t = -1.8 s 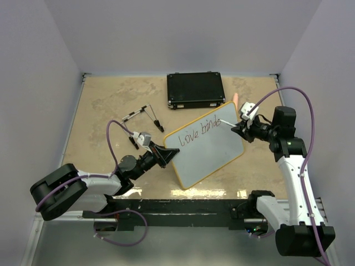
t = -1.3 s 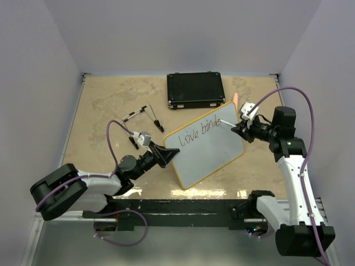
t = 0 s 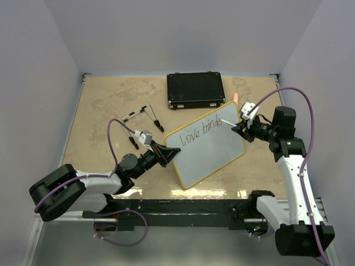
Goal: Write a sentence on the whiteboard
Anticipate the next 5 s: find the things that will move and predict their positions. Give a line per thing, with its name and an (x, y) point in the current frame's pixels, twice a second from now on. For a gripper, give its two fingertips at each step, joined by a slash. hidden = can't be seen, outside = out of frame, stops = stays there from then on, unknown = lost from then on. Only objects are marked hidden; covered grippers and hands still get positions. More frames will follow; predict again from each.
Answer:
white marker pen: (230, 124) (230, 124) (220, 135) (212, 144) (209, 148) (207, 150) (205, 151) stops
robot's left gripper: (179, 149)/(180, 149) (180, 149)/(180, 149) (184, 146)/(184, 147) (186, 145)/(186, 145) stops
robot's right gripper: (233, 127)/(234, 125) (236, 126)/(237, 124) (219, 141)/(219, 138) (216, 147)/(216, 145) (214, 149)/(214, 146) (211, 152)/(211, 150) (209, 152)/(209, 150) stops

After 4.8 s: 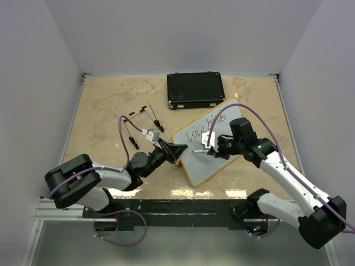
white marker pen: (203, 151) (203, 152) (204, 153) (205, 154) (206, 151) (206, 148) (206, 147) (208, 150) (212, 147) stops
robot's right gripper: (207, 152)/(207, 150) (208, 153)/(208, 151) (209, 154)/(209, 152) (210, 155)/(210, 153) (212, 153)/(212, 151) (211, 149)/(211, 147) (211, 148)/(211, 146) (213, 152)/(213, 150) (216, 150)/(217, 148) (216, 147)/(216, 145) (214, 146)/(215, 144)

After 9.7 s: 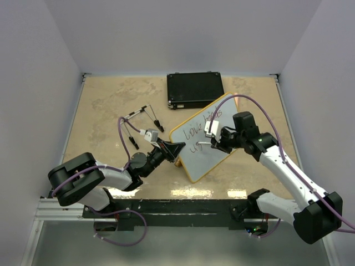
white marker pen: (207, 144) (211, 142) (214, 141) (215, 138) (216, 138) (218, 137) (219, 137) (217, 137) (215, 138) (214, 141) (213, 143)
robot's right gripper: (212, 145)/(212, 143) (213, 146)/(213, 144) (219, 143)/(219, 140) (220, 140)/(221, 138) (220, 140)/(221, 138) (222, 140)/(223, 138) (224, 140)/(224, 138) (220, 142)/(221, 140) (219, 141)/(219, 139) (217, 143)/(218, 141) (218, 145)/(218, 143)

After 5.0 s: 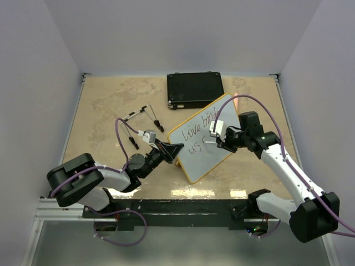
white marker pen: (213, 143) (213, 143) (214, 142) (216, 141) (216, 139) (215, 138) (215, 137) (216, 140) (218, 139) (217, 134) (215, 132)
robot's right gripper: (218, 145)/(218, 143) (218, 145)/(219, 143) (220, 145)/(220, 143) (221, 143)/(222, 141) (221, 142)/(222, 140) (220, 139)/(221, 137) (221, 140)/(221, 138) (221, 144)/(222, 142) (222, 143)/(223, 141) (221, 137)/(221, 135) (220, 135)/(221, 133)

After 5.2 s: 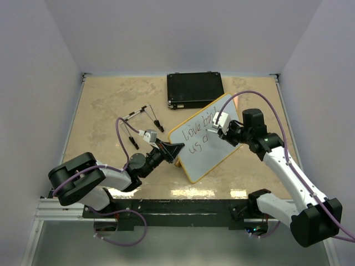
white marker pen: (215, 132) (216, 137) (219, 139) (219, 133) (217, 130) (217, 131) (218, 134) (219, 139) (220, 139) (221, 134) (223, 131)
robot's right gripper: (220, 135)/(221, 133) (221, 140)/(222, 138) (224, 143)/(225, 141) (223, 136)/(224, 134) (222, 133)/(223, 131) (222, 134)/(223, 132) (223, 136)/(224, 134) (225, 142)/(225, 140) (226, 143)/(227, 141) (226, 138)/(227, 135) (227, 135)/(228, 133)

